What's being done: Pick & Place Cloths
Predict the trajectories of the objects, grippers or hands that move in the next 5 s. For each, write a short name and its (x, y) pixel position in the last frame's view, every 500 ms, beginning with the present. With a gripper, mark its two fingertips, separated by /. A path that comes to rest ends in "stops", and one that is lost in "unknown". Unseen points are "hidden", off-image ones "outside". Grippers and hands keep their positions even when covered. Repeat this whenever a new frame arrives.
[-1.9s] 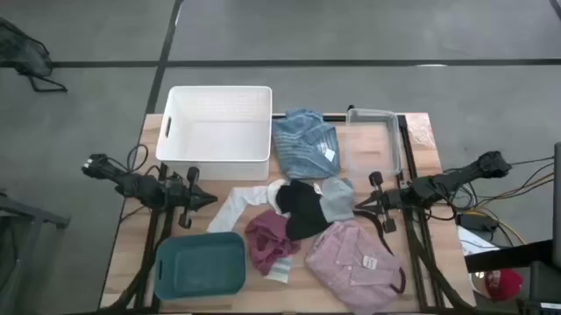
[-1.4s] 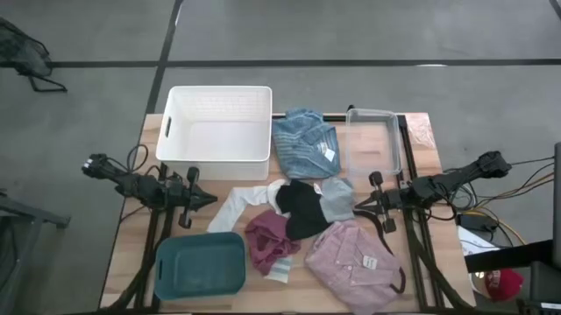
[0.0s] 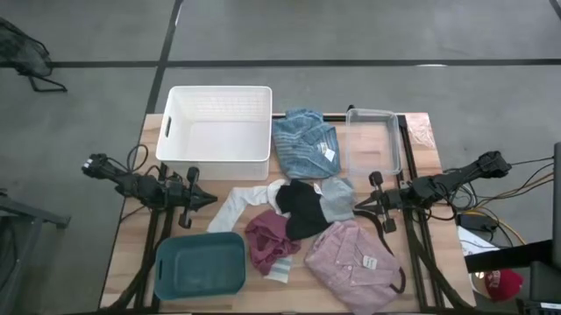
pink button-up shirt: (354, 265) (354, 265) (354, 265) (354, 265) (354, 265) (354, 265) (352, 265) (346, 264) (337, 257) (327, 239) (318, 224)
robot's left gripper: (217, 199)/(217, 201) (217, 199)/(217, 201) (217, 199)/(217, 201) (217, 199)/(217, 201) (217, 199)/(217, 201) (217, 199)/(217, 201) (217, 199)/(217, 201) (217, 199)/(217, 201) (217, 199)/(217, 201) (217, 199)/(217, 201) (205, 180)/(204, 181)
robot's right gripper: (354, 207)/(354, 207) (359, 196)/(359, 196) (357, 204)/(357, 204) (368, 236)/(371, 232) (363, 245)/(370, 236) (358, 247)/(365, 238) (359, 243)/(361, 241) (350, 245)/(350, 245) (343, 242)/(343, 242) (334, 231)/(334, 231) (327, 219)/(327, 218)

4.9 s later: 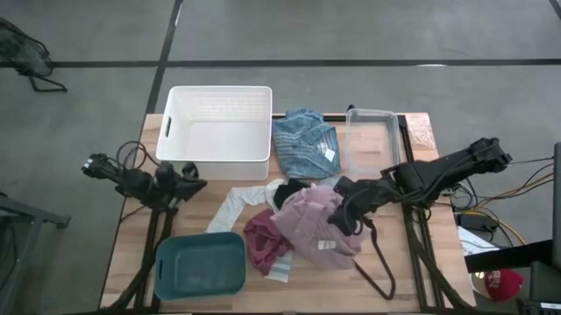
pink button-up shirt: (319, 226) (314, 218) (314, 218) (309, 219) (295, 219) (283, 220) (279, 222) (278, 220) (278, 221) (265, 190) (253, 160)
robot's left gripper: (208, 184)/(207, 185) (189, 164)/(188, 165) (190, 157)/(187, 158) (214, 163)/(206, 170) (230, 169)/(226, 183) (248, 184)/(249, 202) (261, 199)/(264, 218) (269, 203)/(271, 217) (272, 210)/(272, 211) (271, 193)/(271, 194) (258, 156)/(258, 157)
robot's right gripper: (328, 221)/(329, 221) (325, 214)/(325, 213) (325, 215)/(325, 214) (322, 216)/(322, 216) (305, 218)/(305, 218) (292, 222)/(292, 221) (289, 221)/(289, 221) (287, 218)/(287, 217) (285, 216)/(285, 215) (278, 205)/(278, 203) (280, 179)/(283, 166)

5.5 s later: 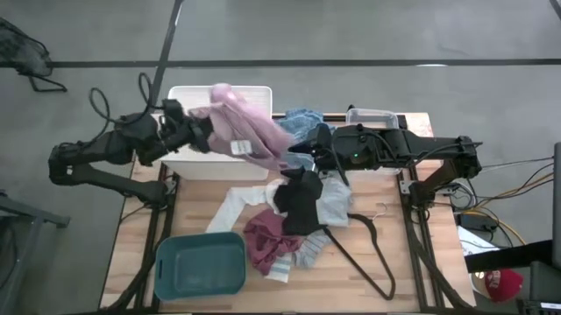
pink button-up shirt: (240, 129) (228, 115) (230, 127) (231, 133) (229, 137) (223, 140) stops
robot's left gripper: (220, 111)/(221, 111) (206, 104)/(208, 104) (221, 117)/(223, 117) (229, 126)/(231, 126) (223, 129)/(227, 129) (211, 114)/(224, 115) (211, 108)/(222, 110) (211, 114)/(220, 115) stops
robot's right gripper: (281, 172)/(288, 151) (279, 172)/(285, 153) (279, 171)/(285, 155) (279, 171)/(284, 156) (279, 171)/(284, 157) (279, 172)/(285, 156) (281, 166)/(287, 152) (298, 168)/(305, 151) (300, 165)/(308, 149) (304, 151)/(312, 137) (297, 169)/(303, 153)

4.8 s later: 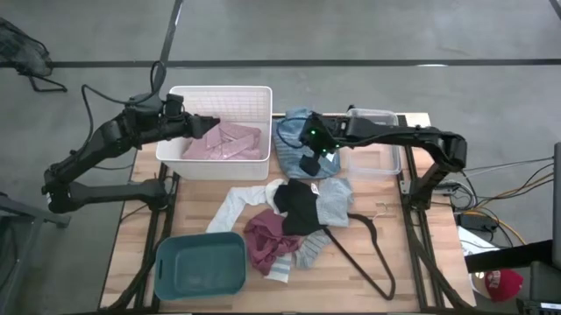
folded blue denim garment: (306, 145) (306, 144) (305, 144) (303, 145) (300, 139) (301, 130) (282, 121) (263, 111) (249, 118) (236, 136) (232, 141)
robot's left gripper: (212, 118)/(219, 119) (213, 118)/(220, 119) (213, 118)/(220, 118) (213, 118)/(220, 118) (213, 117)/(220, 118) (213, 117)/(220, 118) (213, 115)/(220, 117) (209, 99)/(211, 102) (208, 99)/(210, 102) (210, 102)/(213, 105) (211, 105)/(215, 108)
robot's right gripper: (299, 161)/(307, 146) (301, 172)/(308, 156) (294, 173)/(298, 163) (297, 165)/(298, 163) (298, 143)/(299, 141) (303, 125)/(304, 123) (292, 98)/(293, 97) (265, 99)/(266, 98) (240, 120)/(241, 118) (232, 137)/(236, 131) (231, 137)/(236, 127)

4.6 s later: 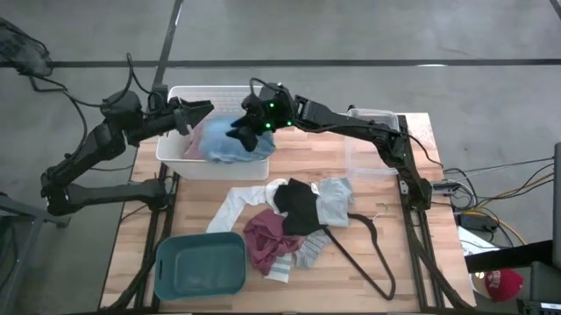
robot's left gripper: (210, 102)/(213, 105) (213, 106)/(217, 110) (221, 114)/(223, 119) (232, 124)/(235, 130) (240, 127)/(241, 133) stops
robot's right gripper: (227, 134)/(231, 126) (235, 141)/(239, 131) (252, 159)/(252, 157) (272, 186)/(272, 186) (292, 199)/(292, 199) (307, 203)/(307, 203) (314, 209)/(314, 209) (318, 208)/(320, 205) (326, 211)/(328, 200) (327, 215)/(329, 204) (322, 212)/(322, 211)

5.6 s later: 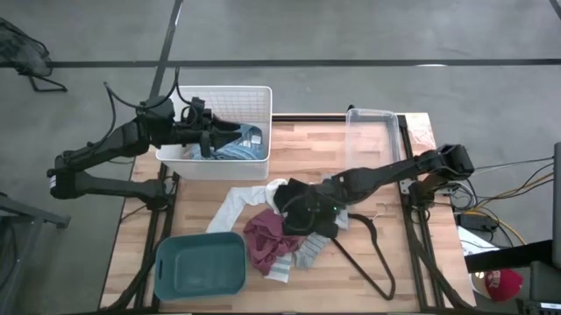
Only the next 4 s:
small gray cloth: (331, 202) (331, 202) (330, 201) (326, 193) (317, 173) (316, 151) (347, 123) (364, 125) (373, 148)
robot's right gripper: (319, 219)/(319, 216) (327, 226)/(330, 211) (326, 218)/(326, 215) (308, 214)/(308, 214) (306, 177)/(307, 177) (333, 130)/(333, 130) (361, 94)/(361, 94) (384, 107)/(384, 107) (378, 136)/(378, 136)

